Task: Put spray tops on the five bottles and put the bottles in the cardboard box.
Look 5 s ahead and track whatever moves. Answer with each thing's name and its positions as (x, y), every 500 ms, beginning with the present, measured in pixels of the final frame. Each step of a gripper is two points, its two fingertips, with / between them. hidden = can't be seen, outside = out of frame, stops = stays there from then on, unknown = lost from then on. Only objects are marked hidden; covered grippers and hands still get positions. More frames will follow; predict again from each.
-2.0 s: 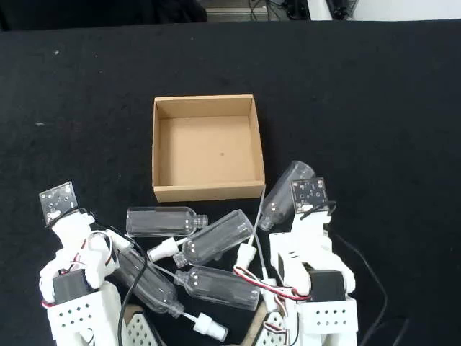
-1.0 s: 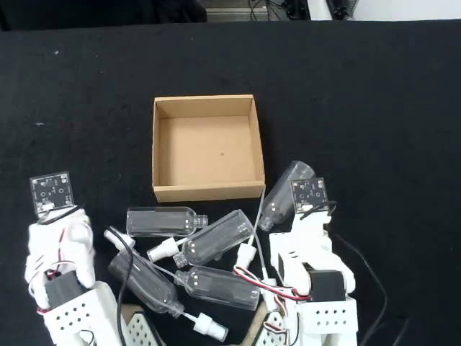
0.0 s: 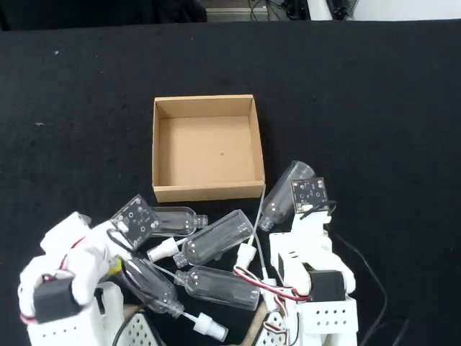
clear plastic bottle: (146, 282) (150, 279) (153, 276) (157, 273) (160, 271) (156, 256) hidden hidden (19, 251) (22, 254) (17, 259)
clear plastic bottle: (215, 239) (215, 236) (214, 234) (216, 230) (223, 224) stops
clear plastic bottle: (219, 287) (221, 286) (222, 285) (226, 283) (233, 279) stops
white spray top: (198, 321) (202, 315) (206, 309) (211, 303) (217, 296) (221, 297) (216, 296) (211, 296) stops
white spray top: (175, 244) hidden hidden hidden (174, 234) hidden (174, 234) stops
white spray top: (249, 245) (249, 245) (249, 245) (252, 244) (258, 242) stops
left gripper: (92, 222)/(125, 262) (115, 228)/(136, 273) (139, 234)/(147, 284) (154, 243)/(153, 290) (156, 255)/(153, 288) (147, 240)/(146, 275) (109, 220)/(122, 251) (61, 220)/(87, 244) (20, 237)/(52, 251) (5, 243)/(39, 251) (2, 240)/(39, 250)
right gripper: (288, 223)/(297, 223) (288, 223)/(297, 223) (288, 223)/(297, 223) (288, 223)/(297, 223) (288, 223)/(297, 223) (288, 223)/(297, 223) (288, 223)/(297, 223) (285, 222)/(294, 221) (279, 219)/(288, 217) (282, 206)/(295, 201) (269, 185)/(287, 178)

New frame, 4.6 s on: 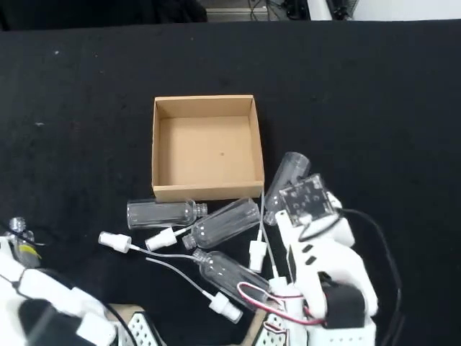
clear plastic bottle: (23, 255) (16, 259) (16, 259) (14, 257) (7, 257) (5, 259) (3, 261) hidden hidden hidden hidden
left gripper: (6, 242)/(39, 250) (1, 239)/(39, 249) (0, 220)/(35, 222) (1, 232)/(44, 239) (0, 234)/(37, 242) (0, 231)/(27, 236) (0, 229)/(17, 230) outside outside outside outside
right gripper: (284, 202)/(298, 197) (265, 180)/(284, 174) (255, 192)/(274, 185) (257, 195)/(276, 188) (256, 195)/(275, 188) (244, 194)/(262, 185) (231, 193)/(249, 183) (176, 213)/(187, 198) (112, 241)/(119, 223) (109, 249)/(117, 229) (112, 251)/(119, 232)

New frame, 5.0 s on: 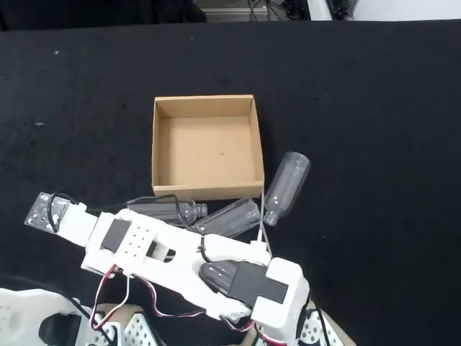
clear plastic bottle: hidden hidden hidden hidden (74, 151) (92, 156) (123, 163) (158, 172) (164, 175) (165, 173) (165, 170)
white spray top: hidden hidden hidden hidden (246, 68) (240, 64) (229, 56) (210, 61) (192, 65) (185, 63) (182, 60)
white spray top: hidden hidden (210, 301) (207, 307) (204, 313) stops
left gripper: outside outside outside outside (52, 130)/(102, 127) (70, 135)/(118, 133) (101, 143)/(145, 142) (141, 149)/(181, 156) (148, 150)/(188, 158) (150, 147)/(190, 155) (149, 143)/(190, 150)
right gripper: (112, 251)/(119, 232) (116, 247)/(122, 233) (128, 228)/(134, 218) (169, 149)/(185, 142) (211, 71)/(237, 66) (223, 34)/(253, 31) (215, 25)/(246, 24) (196, 33)/(225, 30) (179, 39)/(209, 36) (173, 38)/(203, 35) (169, 34)/(200, 32)

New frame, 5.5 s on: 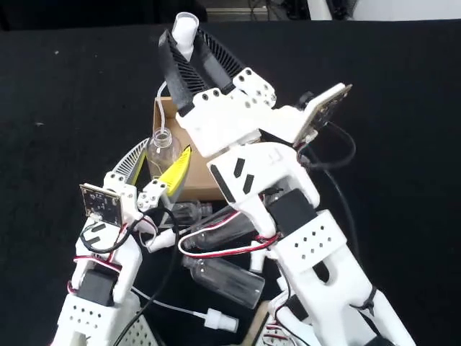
clear plastic bottle: (165, 167) (165, 167) (165, 167) (159, 166) (150, 163) (146, 151) (140, 124) (153, 113) (163, 110) (168, 110) (170, 112)
white spray top: (179, 56) (166, 79) (153, 102) (158, 136) (144, 134) (140, 122) (134, 97) (147, 87) (159, 86) (165, 87) (167, 89)
left gripper: (149, 138)/(190, 146) (147, 139)/(189, 146) (145, 141)/(187, 147) (140, 138)/(182, 144) (131, 134)/(172, 138) (126, 123)/(169, 126) (120, 99)/(163, 100) (134, 89)/(173, 91) (146, 86)/(182, 88) (152, 87)/(187, 90) (155, 91)/(189, 94)
right gripper: (166, 31)/(197, 30) (149, 57)/(178, 51) (132, 84)/(160, 73) (180, 95)/(209, 78) (262, 97)/(277, 92) (288, 127)/(299, 127) (275, 135)/(286, 135) stops

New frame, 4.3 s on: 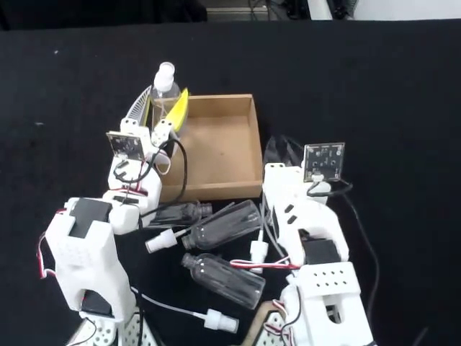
white spray top: (164, 86) (166, 88) (169, 90) (172, 93) (175, 95) (171, 94) (167, 96) stops
left gripper: (151, 86)/(187, 89) (154, 89)/(188, 92) (155, 91)/(191, 94) (156, 91)/(194, 95) (157, 91)/(198, 97) (157, 91)/(198, 97) (155, 88)/(196, 93) (153, 86)/(195, 90) (151, 83)/(194, 87) (150, 83)/(193, 87) (148, 89)/(192, 93)

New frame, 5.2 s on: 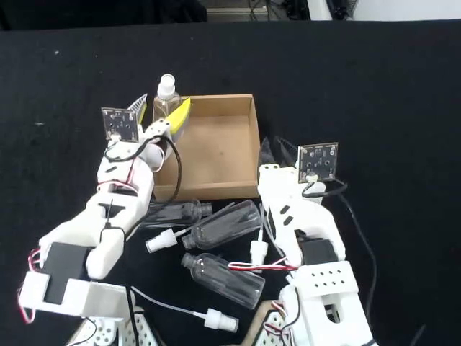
left gripper: (147, 94)/(190, 98) (141, 110)/(186, 114) (117, 115)/(164, 115) (107, 146)/(153, 148) (102, 173)/(146, 182) (97, 187)/(139, 197) (62, 186)/(106, 184) (15, 195)/(52, 180) (3, 214)/(10, 192) outside outside
right gripper: (267, 137)/(277, 136) (267, 137)/(277, 136) (267, 137)/(277, 136) (267, 137)/(277, 136) (267, 137)/(277, 136) (261, 139)/(273, 137) (231, 181)/(245, 170) (189, 262)/(200, 238) (189, 287)/(200, 254) (192, 291)/(202, 257) (195, 290)/(206, 256)

